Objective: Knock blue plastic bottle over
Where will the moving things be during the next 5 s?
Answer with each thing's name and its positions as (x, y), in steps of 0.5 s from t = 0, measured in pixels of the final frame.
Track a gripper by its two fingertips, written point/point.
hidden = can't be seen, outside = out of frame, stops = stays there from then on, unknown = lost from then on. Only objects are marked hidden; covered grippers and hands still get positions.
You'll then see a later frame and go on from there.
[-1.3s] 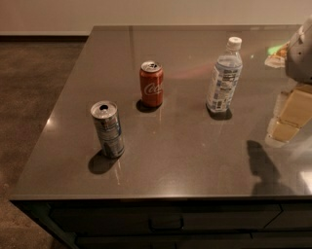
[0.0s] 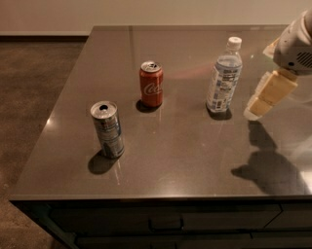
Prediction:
clear plastic water bottle: (225, 78) (225, 78) (225, 78) (225, 78) (225, 78) (225, 75) (226, 68) (225, 67) (224, 71) (223, 78) (222, 83)
robot gripper with tan fingers: (250, 116)/(265, 53) (244, 106)/(264, 53) (236, 99)/(256, 55) (227, 95)/(244, 60) (220, 89)/(233, 64) (221, 83)/(228, 68) (222, 76)/(227, 66) (222, 74)/(225, 64) (220, 78)/(223, 68) (218, 85)/(220, 73) (216, 89)/(219, 77)

